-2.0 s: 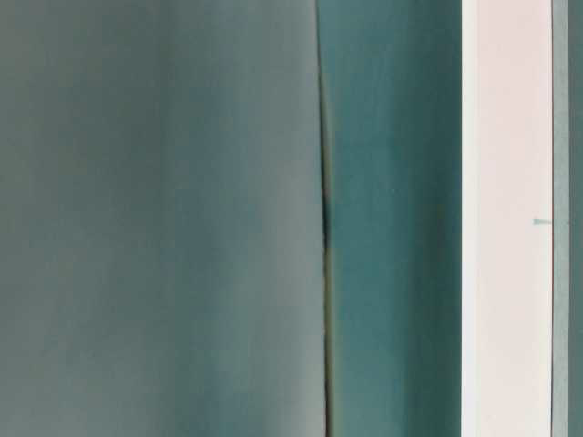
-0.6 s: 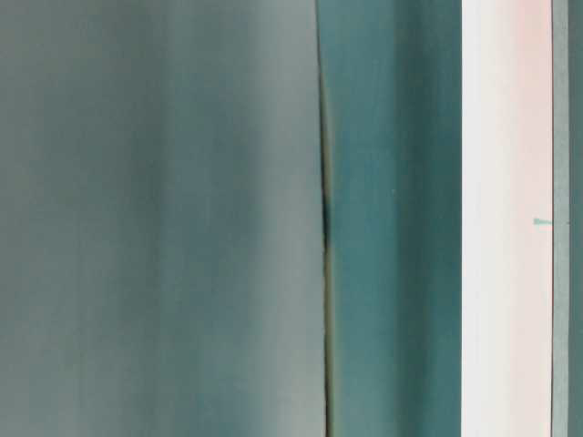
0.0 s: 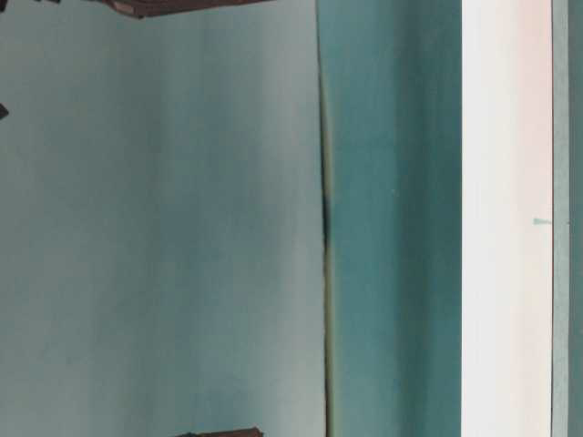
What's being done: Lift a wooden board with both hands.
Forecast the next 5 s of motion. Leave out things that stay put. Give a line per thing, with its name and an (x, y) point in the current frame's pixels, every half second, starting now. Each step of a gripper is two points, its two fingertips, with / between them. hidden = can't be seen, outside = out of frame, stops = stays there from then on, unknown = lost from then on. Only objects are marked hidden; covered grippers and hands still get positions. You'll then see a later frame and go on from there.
pale wooden board: (507, 220) (507, 220) (507, 220) (507, 220) (507, 220) (507, 220) (506, 220) (449, 225) (377, 229) (246, 226) (114, 224)
right gripper: outside (299, 7)/(319, 0) (370, 14)/(404, 0) (425, 20)/(473, 0) (489, 13)/(551, 0) (502, 13)/(560, 0) (522, 5)/(538, 0) (470, 7)/(484, 2) (428, 8)/(441, 3) outside outside

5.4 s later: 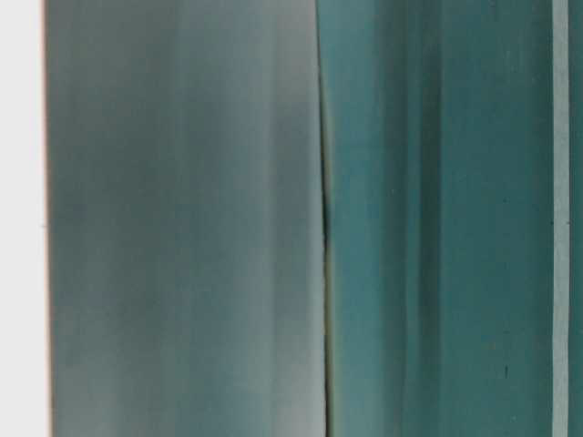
pale wooden board: (11, 222) hidden hidden hidden hidden hidden (318, 220) (392, 224) (456, 227) (486, 223) (504, 220)
right gripper: outside outside outside outside outside outside (336, 12)/(343, 6) (405, 15)/(415, 10) (467, 16)/(480, 11) (499, 10)/(513, 5) (521, 7)/(535, 2)

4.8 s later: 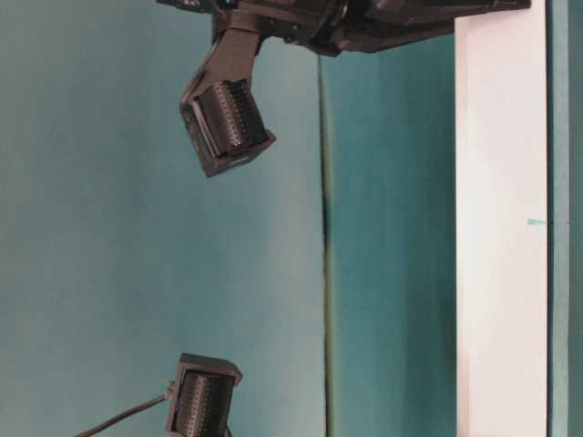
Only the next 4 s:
right gripper: (517, 7)/(531, 2) (524, 7)/(538, 2) (526, 7)/(540, 3) (520, 9)/(550, 2) (471, 26)/(526, 5) (344, 56)/(386, 23) (183, 72)/(186, 46) (111, 39)/(106, 35) (52, 44)/(43, 46)

